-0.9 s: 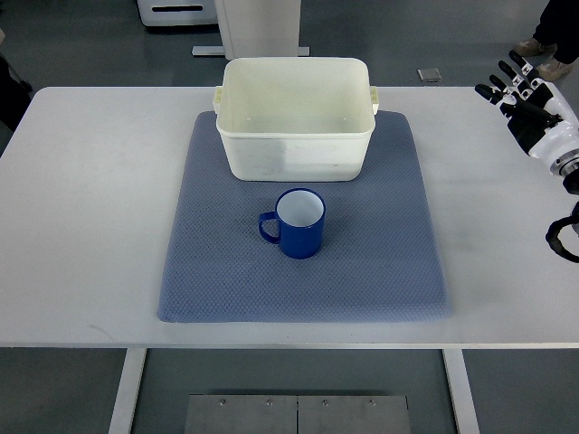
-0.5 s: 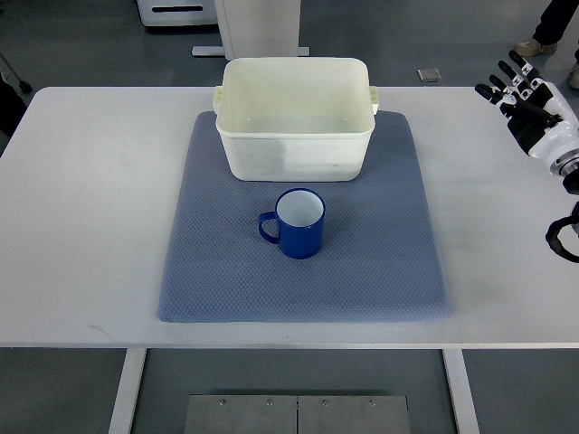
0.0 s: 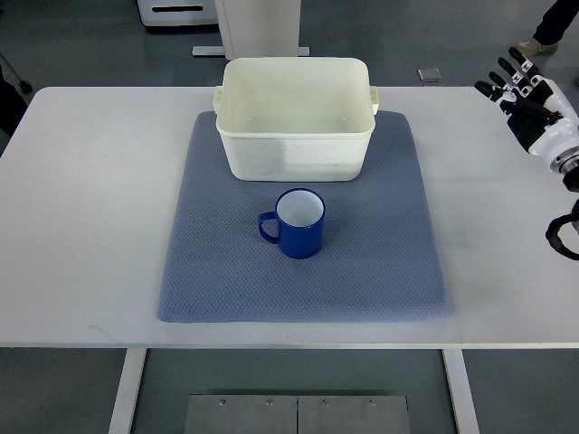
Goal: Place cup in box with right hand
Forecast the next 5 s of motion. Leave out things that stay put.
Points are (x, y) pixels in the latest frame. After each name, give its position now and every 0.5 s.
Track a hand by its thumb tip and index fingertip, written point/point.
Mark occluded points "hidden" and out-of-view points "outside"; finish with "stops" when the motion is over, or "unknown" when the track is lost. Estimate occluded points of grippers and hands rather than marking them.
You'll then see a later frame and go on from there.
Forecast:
black and white robot hand: (501, 105)/(510, 49) (500, 104)/(509, 48) (493, 97)/(499, 37) (485, 90)/(489, 26) (467, 94)/(468, 25) (406, 142)/(401, 65) (345, 190)/(335, 105) (300, 224)/(287, 138) (284, 237)/(276, 157) (282, 243)/(278, 167) (281, 242)/(276, 178)

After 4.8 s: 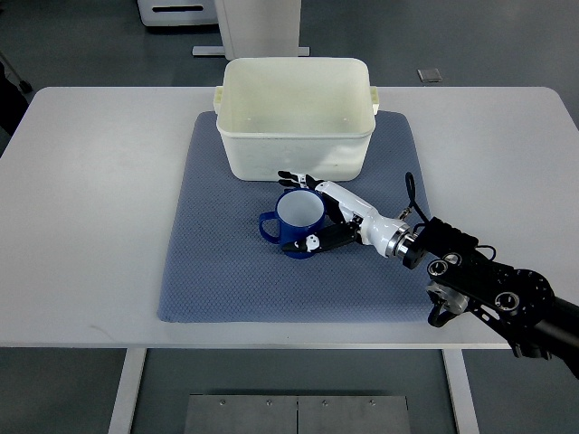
blue mug: (297, 223) (297, 218) (321, 149) (325, 110) (315, 97) (304, 83) (309, 91) (316, 96) (325, 119) stops
black and white robot hand: (281, 247)/(279, 173) (280, 235)/(272, 186) (302, 167)/(292, 115) (305, 127)/(297, 75) (292, 109)/(291, 62) (280, 91)/(284, 49) (285, 101)/(292, 57) (289, 106)/(297, 57) (289, 108)/(298, 54) (366, 65)/(382, 15) (419, 75)/(439, 36)

